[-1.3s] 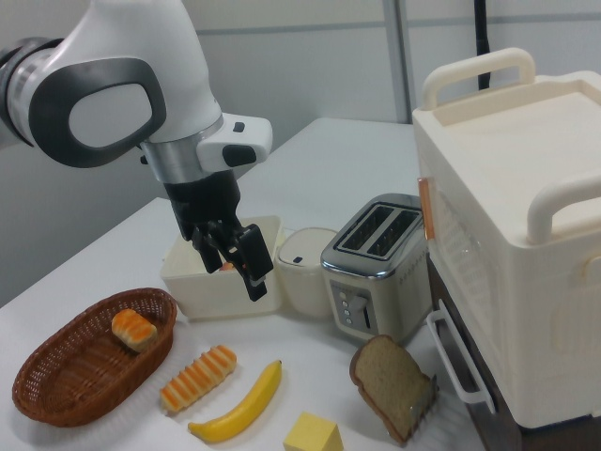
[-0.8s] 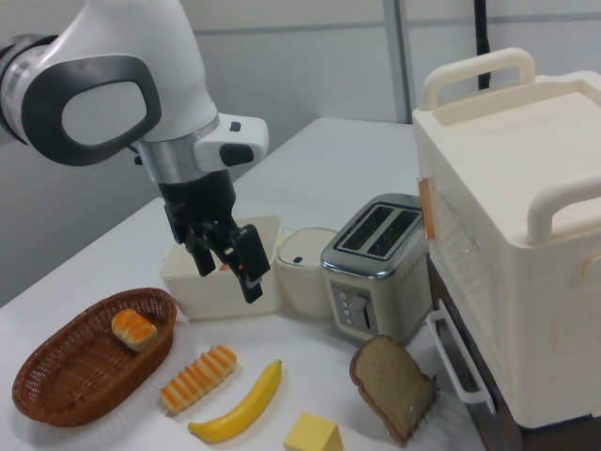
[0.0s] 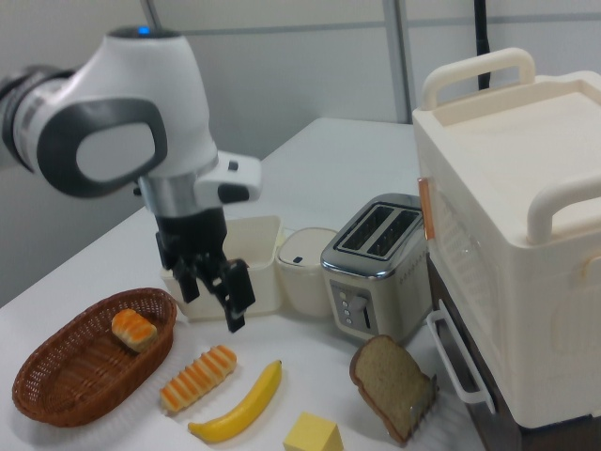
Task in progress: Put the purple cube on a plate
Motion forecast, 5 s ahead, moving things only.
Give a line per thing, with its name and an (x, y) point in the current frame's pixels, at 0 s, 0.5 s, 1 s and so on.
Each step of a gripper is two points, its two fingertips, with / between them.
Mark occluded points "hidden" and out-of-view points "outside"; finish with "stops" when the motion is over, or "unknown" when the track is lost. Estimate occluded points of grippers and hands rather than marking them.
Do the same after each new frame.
gripper: (237, 326)/(196, 300) (222, 403)/(192, 367) outside/(196, 409) outside/(207, 432) outside/(212, 423) outside/(217, 437) outside outside outside outside outside

